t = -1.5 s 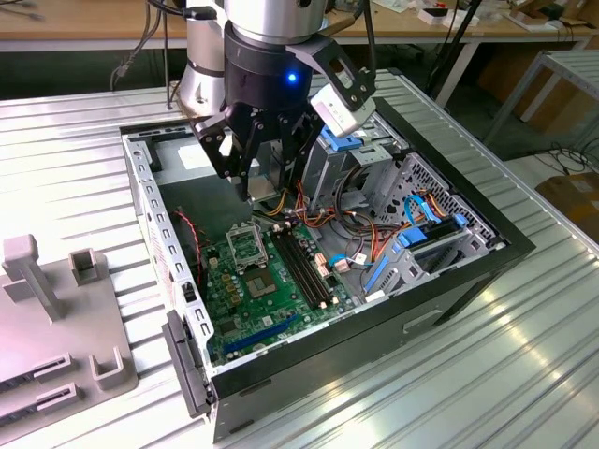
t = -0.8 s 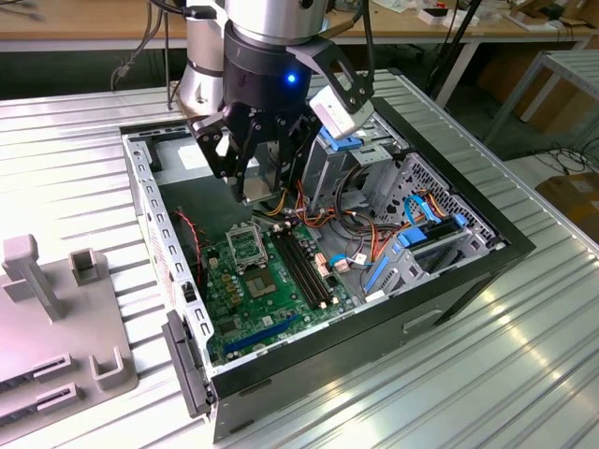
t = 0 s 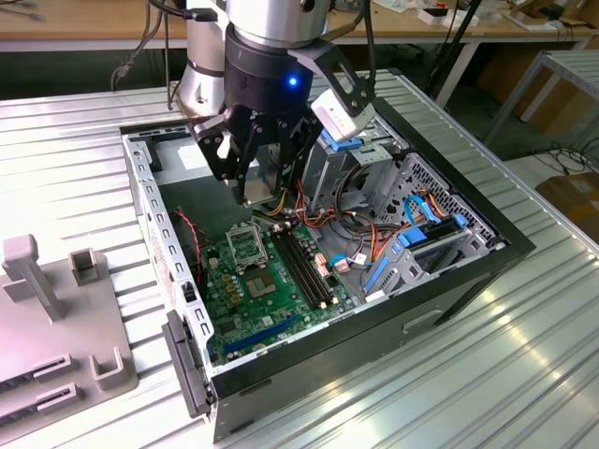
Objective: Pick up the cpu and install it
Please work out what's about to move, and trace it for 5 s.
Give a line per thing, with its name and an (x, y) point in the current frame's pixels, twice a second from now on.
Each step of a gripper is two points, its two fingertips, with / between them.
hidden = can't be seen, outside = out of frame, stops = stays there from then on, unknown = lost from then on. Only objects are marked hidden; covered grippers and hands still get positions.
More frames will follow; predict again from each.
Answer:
silver square CPU: (259, 192) (259, 195) (258, 198) (257, 201) (258, 205) (258, 210) (260, 215) (260, 221) stops
gripper: (269, 190)/(239, 198) (270, 193)/(239, 201) (269, 196)/(239, 204) (268, 199)/(239, 208) (268, 201)/(238, 210) (269, 205)/(239, 214) (270, 212)/(241, 221) (271, 218)/(242, 227) stops

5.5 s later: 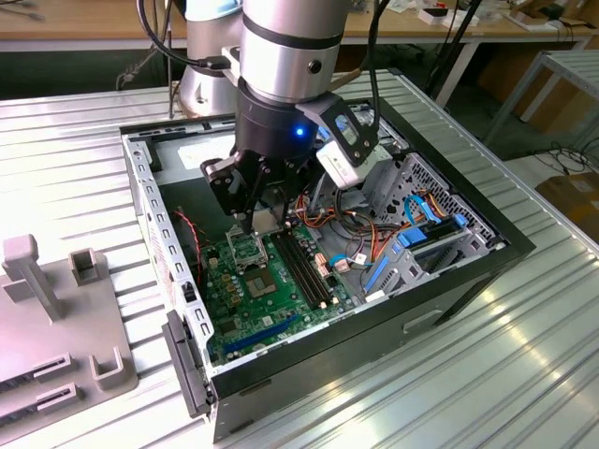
silver square CPU: (265, 223) (266, 226) (266, 227) (266, 227) (266, 227) (266, 227) (265, 231) (267, 234) (273, 237) (272, 242) (269, 247)
gripper: (276, 220)/(247, 228) (277, 224)/(248, 232) (277, 225)/(248, 232) (277, 225)/(248, 232) (277, 225)/(248, 232) (277, 225)/(248, 232) (277, 227)/(248, 234) (275, 231)/(247, 240) (284, 234)/(257, 243) (282, 241)/(257, 249) (278, 247)/(253, 255)

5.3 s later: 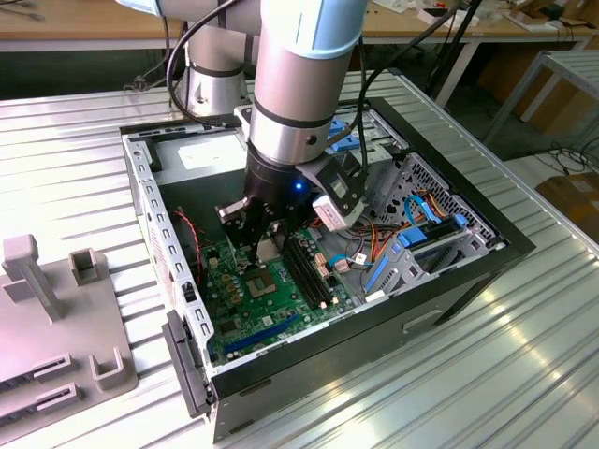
silver square CPU: (268, 251) (267, 254) (267, 257) (267, 260) (267, 263) (266, 267) (263, 273) (261, 279) stops
gripper: (278, 249)/(252, 257) (277, 250)/(252, 258) (277, 250)/(252, 258) (277, 251)/(251, 259) (277, 259)/(251, 267) (276, 264)/(251, 273) (273, 269)/(248, 277) (271, 277)/(247, 285) stops

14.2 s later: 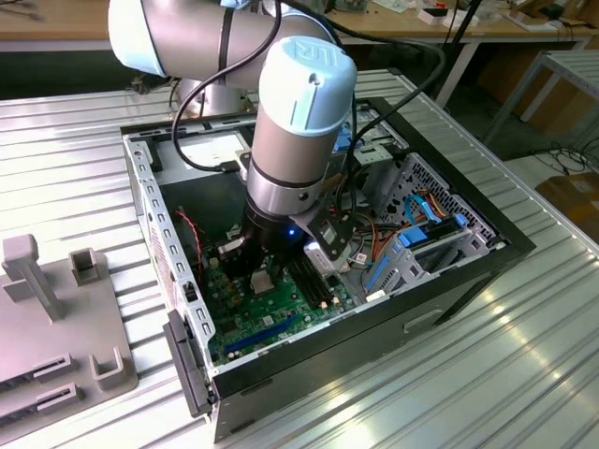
gripper: (274, 275)/(246, 284) (275, 271)/(246, 280) (271, 272)/(251, 278) (265, 273)/(256, 276) (261, 274)/(261, 274) (261, 274)/(261, 274) (261, 274)/(261, 274) (261, 274)/(261, 274) (268, 272)/(268, 272) (270, 267)/(269, 268) (271, 262)/(271, 262)

